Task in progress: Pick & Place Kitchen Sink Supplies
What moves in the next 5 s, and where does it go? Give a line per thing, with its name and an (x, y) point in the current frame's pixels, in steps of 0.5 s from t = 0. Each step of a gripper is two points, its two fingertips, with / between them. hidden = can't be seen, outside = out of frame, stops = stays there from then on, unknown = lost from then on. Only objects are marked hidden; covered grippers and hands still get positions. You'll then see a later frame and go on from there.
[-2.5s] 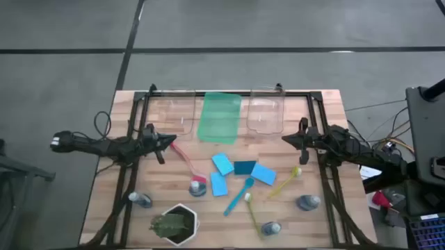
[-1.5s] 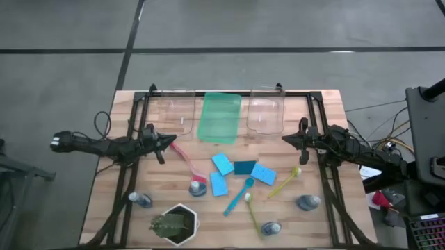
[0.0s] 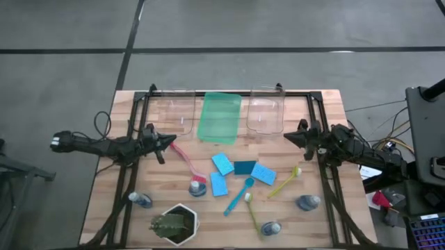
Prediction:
light blue sponge: (264, 174) (264, 174) (264, 174) (264, 174) (264, 174) (263, 174) (262, 173) (260, 172) (258, 172) (256, 172) (248, 163)
robot's right gripper: (284, 135)/(284, 135) (282, 141)/(282, 141) (276, 154)/(276, 156) (274, 170)/(280, 170) (269, 180)/(275, 178) (270, 182)/(277, 180) (269, 179)/(275, 179) (266, 176)/(270, 176) (267, 176)/(267, 176) (266, 173)/(266, 173) (259, 163)/(259, 163)

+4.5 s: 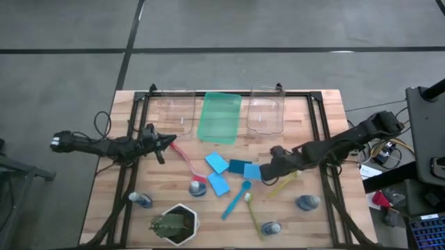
light blue sponge: (256, 172) (248, 163) (238, 140) (229, 132) (224, 130) (218, 142) (216, 158) (213, 161) (212, 161) stops
robot's left gripper: (177, 138)/(177, 138) (178, 139)/(178, 139) (173, 129)/(173, 129) (175, 127)/(174, 127) (191, 125)/(191, 127) (200, 125)/(201, 127) stops
robot's right gripper: (266, 173)/(266, 173) (259, 163)/(259, 163) (250, 143)/(250, 143) (242, 134)/(242, 134) (238, 131)/(238, 131) (231, 132)/(231, 132) (231, 154)/(231, 153) (221, 177)/(221, 168) (217, 174)/(216, 167) (217, 170)/(216, 165) (218, 168)/(217, 167)

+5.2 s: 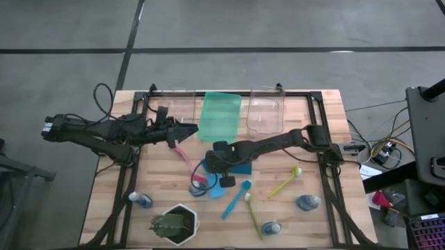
light blue sponge: (212, 165) (209, 164) (207, 160) (206, 159) (206, 159) (206, 159) (206, 148) (207, 135) (208, 121) (211, 113) (212, 113)
robot's left gripper: (197, 125)/(198, 128) (192, 130)/(191, 136) (184, 139)/(183, 147) (192, 150)/(191, 159) (198, 152)/(197, 160) (199, 155)/(199, 159) (199, 151)/(199, 152) (200, 129)/(200, 129) (204, 118)/(204, 118) (209, 106)/(210, 106) (209, 110)/(210, 110)
robot's right gripper: (215, 168)/(215, 168) (213, 164)/(213, 164) (214, 159)/(214, 159) (213, 158)/(213, 158) (210, 157)/(210, 157) (210, 156)/(210, 156) (218, 152)/(218, 149) (234, 123)/(236, 118) (248, 111)/(249, 106) (256, 112)/(257, 103) (259, 114)/(260, 103)

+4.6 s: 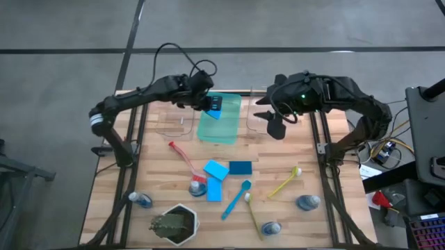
robot's right gripper: (254, 115)/(256, 105) (263, 114)/(264, 103) (276, 111)/(277, 101) (281, 112)/(282, 102) stops

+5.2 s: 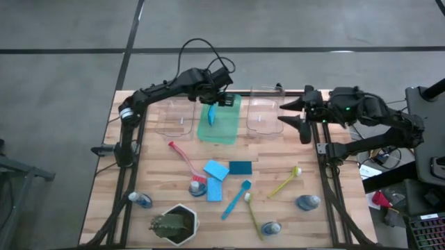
dark blue sponge: (241, 167) (241, 167) (241, 167) (241, 167) (241, 167) (241, 167) (240, 167) (239, 168) (236, 160) (236, 128) (243, 110)
robot's left gripper: (214, 100)/(222, 101) (223, 90)/(230, 93) (208, 76)/(214, 81) (201, 73)/(206, 79) (201, 73)/(206, 80) (201, 73)/(206, 80) (201, 73)/(207, 80) (201, 73)/(207, 80) (203, 77)/(207, 83) (206, 82)/(211, 86) (218, 87)/(223, 90)
robot's right gripper: (277, 118)/(279, 109) (265, 145)/(270, 140) (255, 162)/(261, 160) (245, 172)/(252, 170) (246, 170)/(254, 168) (245, 168)/(253, 167) (245, 168)/(252, 167) (247, 168)/(247, 168) (245, 159)/(245, 159) (247, 128)/(247, 128) (255, 107)/(255, 107)

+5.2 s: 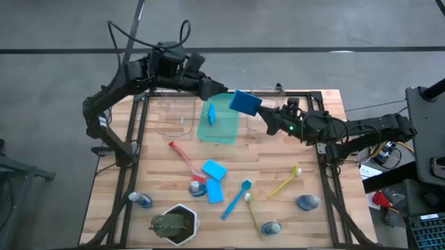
dark blue sponge: (245, 103) (245, 103) (245, 102) (245, 102) (244, 102) (242, 102) (237, 102) (233, 102) (229, 103) (227, 107) (224, 112)
robot's left gripper: (222, 87)/(227, 90) (224, 96)/(230, 99) (230, 98)/(235, 100) (233, 97)/(236, 99) (233, 98)/(235, 99) (234, 98)/(235, 99) (233, 97)/(235, 98) (227, 97)/(228, 98) (225, 102)/(226, 102) (225, 103)/(226, 103) (223, 109)/(224, 109)
robot's right gripper: (255, 106)/(255, 106) (256, 105)/(256, 105) (256, 104)/(256, 104) (254, 106)/(254, 106) (254, 106)/(254, 106) (253, 107)/(255, 106) (258, 106)/(260, 103) (277, 99)/(277, 95) (283, 103)/(284, 99) (292, 106)/(292, 101) (300, 108)/(300, 103)

